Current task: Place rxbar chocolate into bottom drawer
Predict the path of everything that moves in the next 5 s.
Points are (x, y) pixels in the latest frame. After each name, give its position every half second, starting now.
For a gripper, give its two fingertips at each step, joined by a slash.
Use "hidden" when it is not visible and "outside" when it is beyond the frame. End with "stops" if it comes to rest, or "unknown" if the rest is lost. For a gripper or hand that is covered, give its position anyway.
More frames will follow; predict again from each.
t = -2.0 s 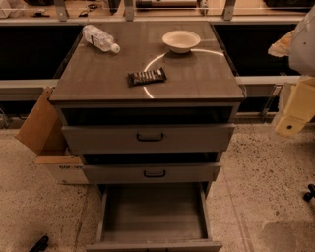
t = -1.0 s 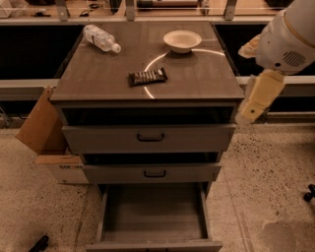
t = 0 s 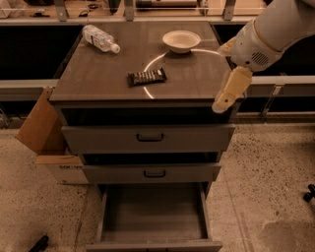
robot gripper with cream fingers: (216, 110)/(218, 51) (200, 102)/(203, 48) (185, 94)/(188, 46) (167, 93)/(171, 48) (151, 90)/(156, 48) (148, 92)/(153, 52) (146, 94)/(150, 56) (145, 92)/(148, 63) (146, 86)/(148, 64) (147, 80)/(147, 65) (149, 75)/(150, 62)

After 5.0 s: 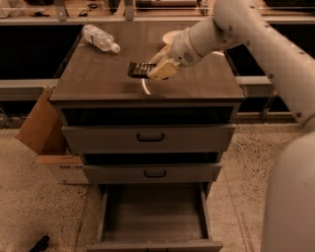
black rxbar chocolate bar: (148, 71) (146, 82) (147, 85) (158, 103) (160, 130) (161, 150) (164, 162) (164, 188) (162, 197) (161, 202) (158, 207)
robot gripper with cream fingers: (149, 75)/(150, 62) (148, 87)/(150, 72) (149, 91)/(151, 74) (160, 111)/(162, 93) (161, 139)/(164, 120) (161, 159)/(165, 141) (164, 170)/(167, 152) (164, 196)/(168, 179) (163, 205)/(166, 188) (161, 209)/(165, 194) (159, 215)/(163, 201)

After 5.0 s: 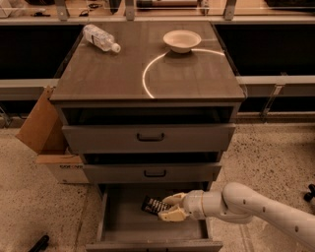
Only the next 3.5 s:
black rxbar chocolate bar: (158, 207) (156, 211) (155, 213) (156, 213) (156, 213) (158, 214) (163, 219) (165, 223)
robot gripper with cream fingers: (159, 215)/(163, 201) (157, 218)/(161, 205) (156, 219)/(160, 207) (156, 219)/(161, 208) (156, 218)/(161, 208) (157, 216)/(164, 206) (158, 213)/(168, 202) (167, 223)/(186, 200)

